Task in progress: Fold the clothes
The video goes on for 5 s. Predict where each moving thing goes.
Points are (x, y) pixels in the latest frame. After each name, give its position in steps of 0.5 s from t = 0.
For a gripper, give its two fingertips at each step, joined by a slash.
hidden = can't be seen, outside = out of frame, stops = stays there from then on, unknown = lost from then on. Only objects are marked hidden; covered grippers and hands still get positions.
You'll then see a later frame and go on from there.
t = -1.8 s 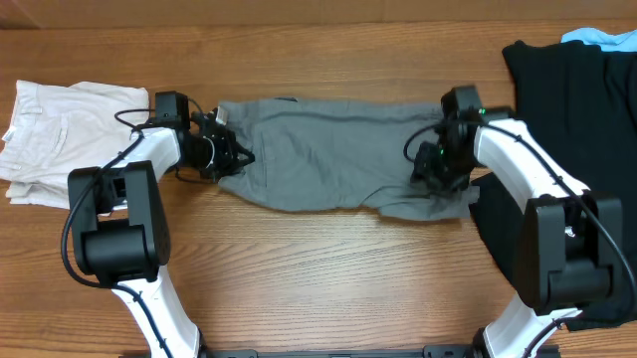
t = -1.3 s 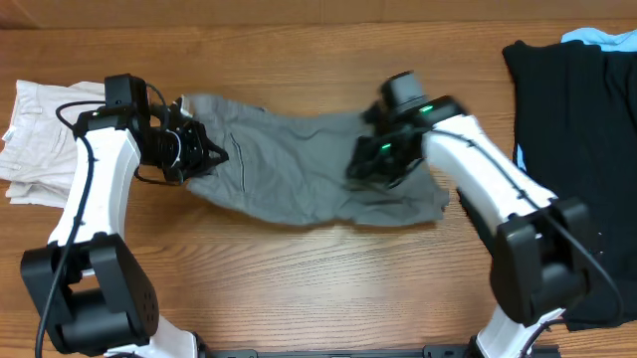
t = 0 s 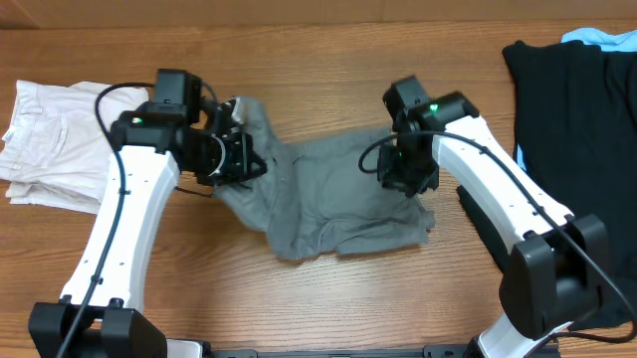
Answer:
grey shorts: (323, 187) (353, 193) (368, 201) (366, 204) (360, 206) (354, 206) (348, 203) (347, 203) (342, 201) (253, 109) (140, 103)
robot's left gripper: (264, 168)/(265, 168) (335, 173)/(337, 174) (361, 180)/(393, 185) (299, 87)/(337, 88) (297, 145)/(332, 143) (274, 215)/(295, 214) (265, 174)/(310, 169) (297, 166)/(335, 165) (329, 171)/(331, 171) (199, 71)/(201, 71) (59, 78)/(62, 75)
robot's right gripper: (387, 189)/(400, 191) (400, 226)/(413, 228) (399, 227)/(415, 230) (407, 182)/(428, 187) (379, 236)/(398, 239) (395, 205)/(422, 209) (397, 194)/(432, 197) (397, 195)/(431, 198) (399, 203)/(434, 205) (425, 165)/(465, 173) (426, 174)/(467, 182)

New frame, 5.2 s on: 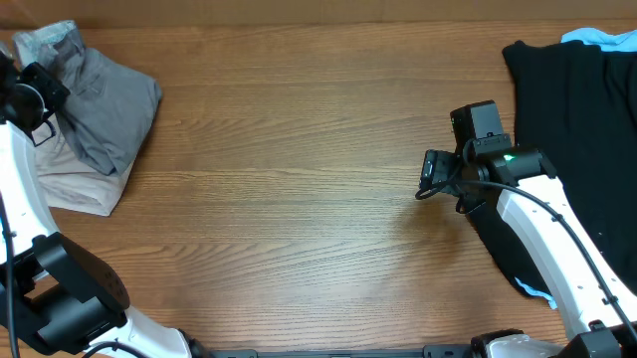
grey shorts: (96, 100) (88, 117) (84, 142) stops
robot's left gripper: (52, 90)/(55, 86) (38, 127)/(41, 123) (16, 215)/(35, 167) (51, 124)/(90, 89) (178, 168)/(229, 156) (136, 201)/(202, 199) (138, 285)/(203, 282) stops
robot's right gripper: (426, 174)/(468, 183) (427, 175)/(468, 183) (427, 178)/(469, 186) (406, 159)/(453, 167) (413, 157)/(460, 166) (478, 181)/(535, 192) (477, 204)/(533, 217) (495, 203)/(551, 218) (490, 191)/(545, 195) (460, 199)/(511, 202) (460, 199)/(510, 202)

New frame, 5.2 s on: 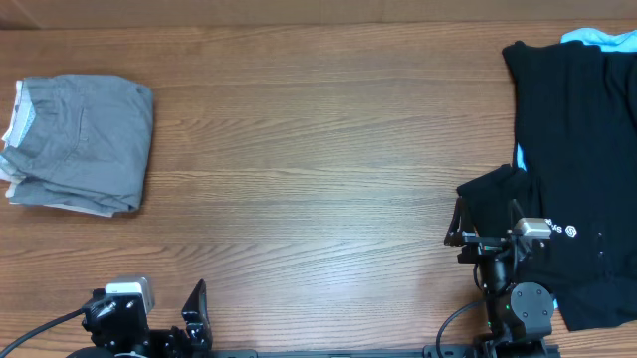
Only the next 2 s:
robot's left gripper: (139, 285)/(203, 282) (154, 234)/(213, 232) (173, 200)/(228, 204) (179, 209)/(233, 214) (179, 209)/(233, 214)

